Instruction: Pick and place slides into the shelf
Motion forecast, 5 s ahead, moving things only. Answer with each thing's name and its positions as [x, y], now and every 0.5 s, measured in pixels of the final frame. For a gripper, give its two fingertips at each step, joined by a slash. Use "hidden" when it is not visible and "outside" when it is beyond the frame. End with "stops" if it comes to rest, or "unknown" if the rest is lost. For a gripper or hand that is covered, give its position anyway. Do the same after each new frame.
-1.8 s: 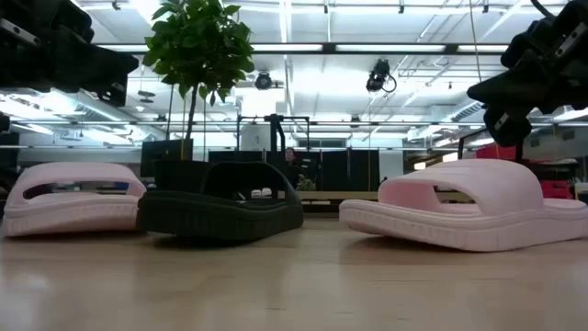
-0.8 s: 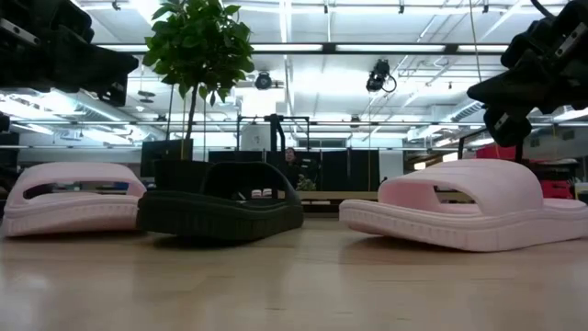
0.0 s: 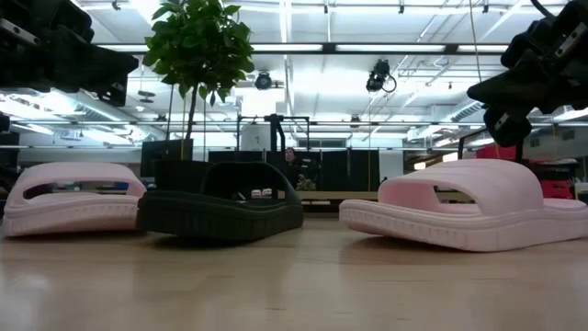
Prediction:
robot's left gripper: [136, 66]/[133, 64] [137, 66]/[133, 64] [136, 66]/[133, 64] [137, 66]/[133, 63] [136, 66]/[133, 64] [136, 66]/[133, 64] [137, 66]/[133, 63] [136, 66]/[133, 64] [139, 33]/[137, 30] [156, 46]/[154, 42] [167, 79]/[167, 77]
robot's right gripper: [469, 93]/[467, 95] [469, 93]/[468, 95] [469, 93]/[467, 95] [469, 93]/[467, 95] [469, 93]/[467, 95] [469, 93]/[467, 95] [469, 93]/[467, 95] [469, 94]/[468, 96] [466, 96]/[465, 99] [460, 87]/[459, 90] [453, 77]/[453, 79]

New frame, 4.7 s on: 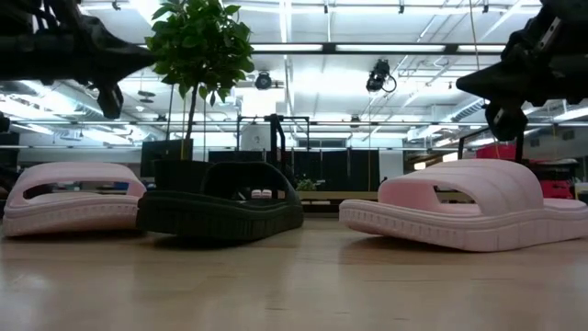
robot's left gripper: [162, 62]/[161, 60] [168, 82]/[167, 78] [168, 52]/[167, 50] [177, 0]/outside outside [208, 29]/[208, 20] [211, 38]/[211, 26] [211, 39]/[210, 26] [208, 45]/[207, 33] stops
robot's right gripper: [456, 84]/[455, 86] [453, 76]/[453, 78] [445, 37]/[444, 39] [390, 8]/[390, 11] outside [396, 39]/[396, 52] [424, 67]/[425, 88] [445, 98]/[449, 116] [508, 151]/[517, 165] [492, 151]/[503, 166] [510, 167]/[520, 176]

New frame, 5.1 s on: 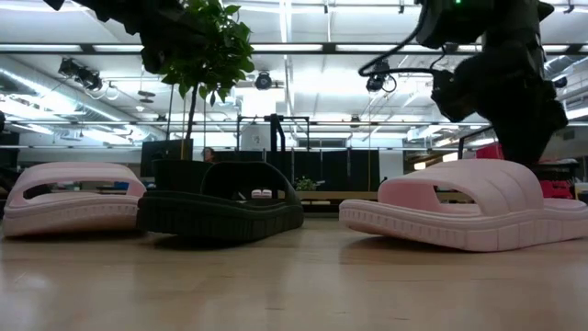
pink slide sandal: [469, 208] [469, 208] [469, 208] [452, 206] [414, 207] [394, 158] [393, 62] [409, 71] [444, 124] [457, 139] [461, 154]
robot's left gripper: [207, 45]/[207, 35] [207, 44]/[207, 35] [207, 45]/[207, 35] [207, 45]/[207, 35] [207, 46]/[206, 37] [206, 47]/[206, 38] [205, 48]/[205, 40] [210, 41]/[209, 30] [215, 31]/[215, 18] [239, 29]/[238, 14] [267, 22]/[267, 10]
robot's right gripper: [518, 172]/[528, 179] [538, 187]/[546, 190] [553, 213]/[574, 219] [528, 213]/[550, 227] [495, 206]/[503, 213] [468, 142]/[470, 146] [443, 46]/[444, 48] [435, 40]/[435, 41] [438, 82]/[437, 82] [445, 97]/[443, 97] [438, 111]/[437, 111]

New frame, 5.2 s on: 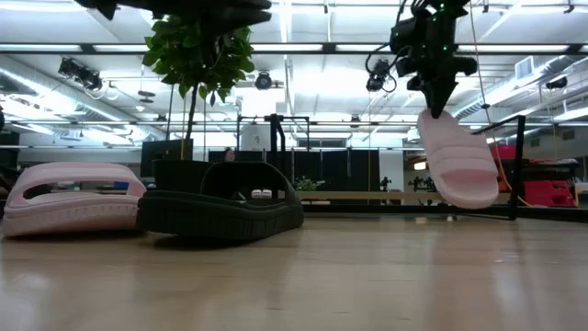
pink slide sandal: [458, 160] [462, 159] [463, 159] [463, 164] [460, 167] [458, 171] [457, 174] stops
robot's left gripper: [270, 16]/[270, 7] outside outside [271, 2]/outside [271, 4]/outside [271, 4]/[272, 1] [271, 4]/[272, 1] [271, 4]/[272, 1] [269, 9]/[270, 6] [267, 15]/[267, 12] [259, 34]/[259, 31]
robot's right gripper: [435, 119]/[434, 119] [440, 122]/[439, 122] [441, 125]/[440, 125] [439, 139]/[438, 139] [431, 157]/[431, 157] [432, 165]/[431, 165] [432, 166]/[432, 166] [434, 166]/[432, 166] [436, 166]/[434, 166] [450, 157]/[450, 160] [435, 126]/[433, 131]

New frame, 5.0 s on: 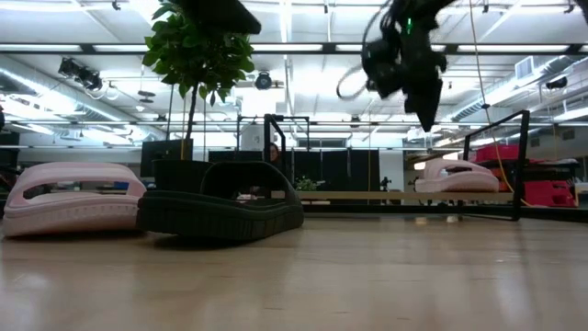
pink slide sandal: [75, 200] [75, 200] [75, 200] [75, 200] [75, 200] [75, 200] [75, 200] [78, 200] [77, 203] [93, 135] [114, 49]
robot's left gripper: [259, 34]/[259, 31] [233, 66]/[232, 62] [186, 90]/[185, 87] [132, 99]/[131, 96] [113, 111]/[115, 104] [89, 150]/[93, 145] [97, 169]/[99, 163] [106, 170]/[108, 164] [111, 173]/[111, 172] [115, 121]/[115, 120] [127, 19]/[127, 19]
robot's right gripper: [435, 126]/[433, 131] [417, 51]/[417, 61] [434, 49]/[435, 60] [460, 57]/[463, 75] [474, 35]/[475, 58] [477, 47]/[479, 68] [484, 70]/[486, 90] [484, 70]/[486, 90] [479, 72]/[481, 92] [479, 78]/[481, 92] [480, 81]/[482, 92]

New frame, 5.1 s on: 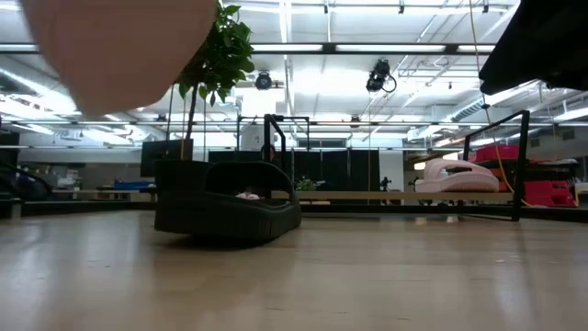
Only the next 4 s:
pink slide sandal: [118, 32] [234, 17] [341, 18] [390, 50] [383, 79] [390, 94] [394, 116] [399, 139] [419, 133]
robot's left gripper: outside outside outside [363, 26]/[363, 26] [370, 44]/[369, 44] [374, 69]/[374, 69] [385, 83]/[385, 83] [386, 112]/[386, 112] [404, 104]/[404, 104]
robot's right gripper: [483, 79]/[485, 91] [516, 61]/[514, 75] outside outside outside [449, 7]/[451, 15] [444, 9]/[446, 16] stops

